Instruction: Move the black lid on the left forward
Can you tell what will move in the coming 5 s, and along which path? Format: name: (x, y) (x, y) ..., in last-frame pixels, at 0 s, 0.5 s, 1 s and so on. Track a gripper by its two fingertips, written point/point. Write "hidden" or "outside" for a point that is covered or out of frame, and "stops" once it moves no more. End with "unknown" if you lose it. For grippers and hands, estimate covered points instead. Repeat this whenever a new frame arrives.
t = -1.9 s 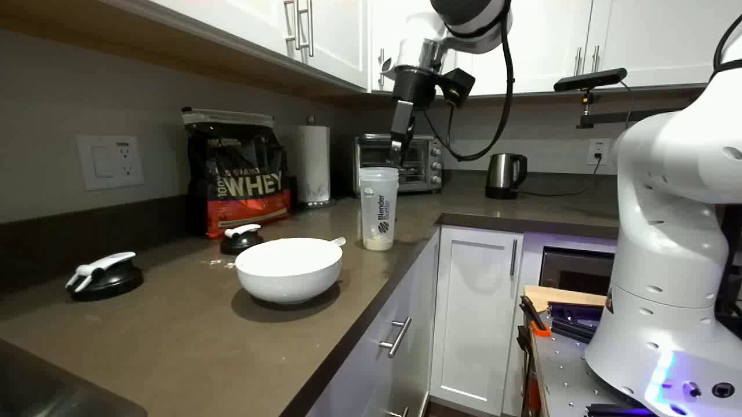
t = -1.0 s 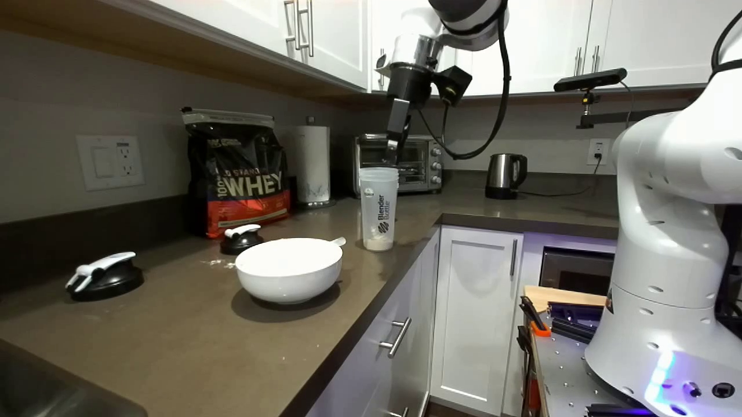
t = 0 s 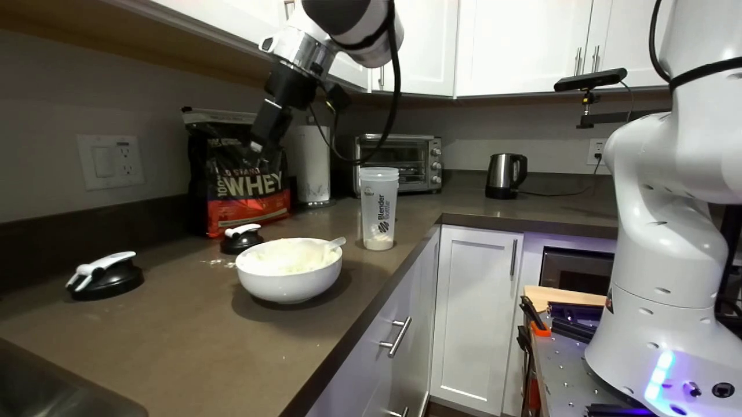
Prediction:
gripper: (264, 161)/(251, 165) (237, 175)/(217, 176) (198, 198)/(179, 204) (175, 207)/(155, 215) (150, 214)/(125, 223) (135, 223)/(107, 234) (121, 228)/(92, 240) (109, 246)/(78, 260) (97, 264)/(64, 282) (103, 256)/(72, 276) (111, 251)/(81, 269)

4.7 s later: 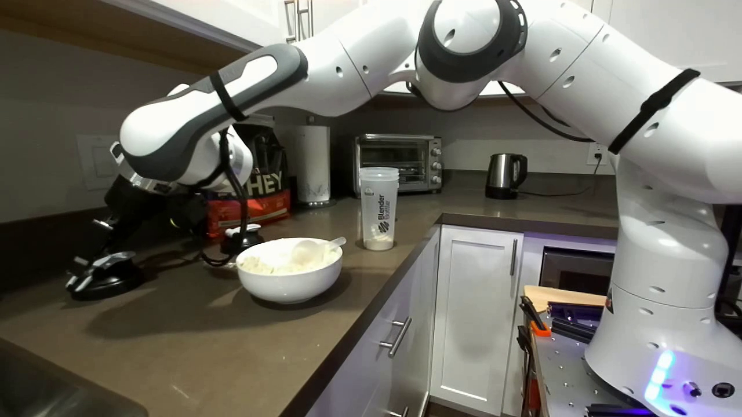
gripper: (108, 254)/(77, 274) (116, 249)/(87, 265) (126, 250)/(98, 266) (123, 250)/(95, 266) (118, 249)/(90, 266) (113, 253)/(84, 271) (105, 257)/(77, 276) (126, 254)/(103, 273) (140, 252)/(120, 270) (136, 246)/(116, 264) (129, 243)/(107, 262)

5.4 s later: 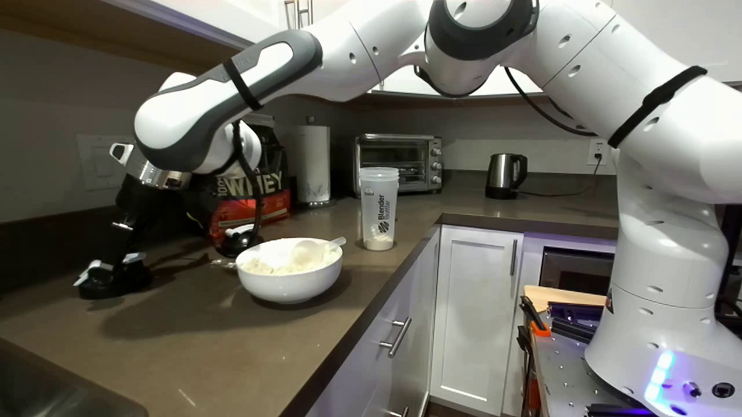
black shaker lid with white flip cap: (114, 277) (111, 278) (111, 279) (111, 279) (111, 279) (106, 282) (111, 281) (135, 270) (158, 257) (177, 251) (198, 251)
gripper: (126, 260)/(104, 280) (133, 265)/(114, 287) (145, 255)/(130, 275) (145, 252)/(130, 272) (139, 255)/(123, 275) (129, 267)/(121, 277) (132, 266)/(125, 275) (155, 255)/(149, 263) (179, 241)/(174, 248) (192, 237)/(188, 244) (218, 233)/(215, 240)

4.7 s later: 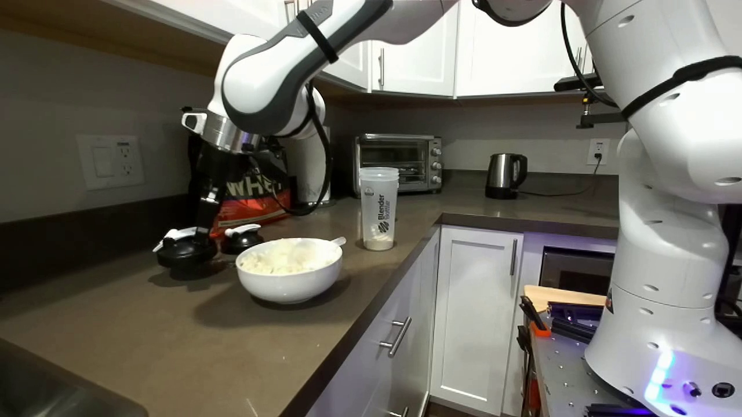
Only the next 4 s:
black shaker lid with white flip cap: (185, 249) (209, 253) (232, 256) (246, 260) stops
gripper: (203, 235)/(200, 243) (229, 231)/(227, 239) (247, 233)/(245, 241) (260, 231)/(257, 242) (265, 214)/(261, 231) (292, 216)/(290, 231) (314, 209)/(313, 222) (308, 202)/(309, 215) (293, 198)/(295, 210)

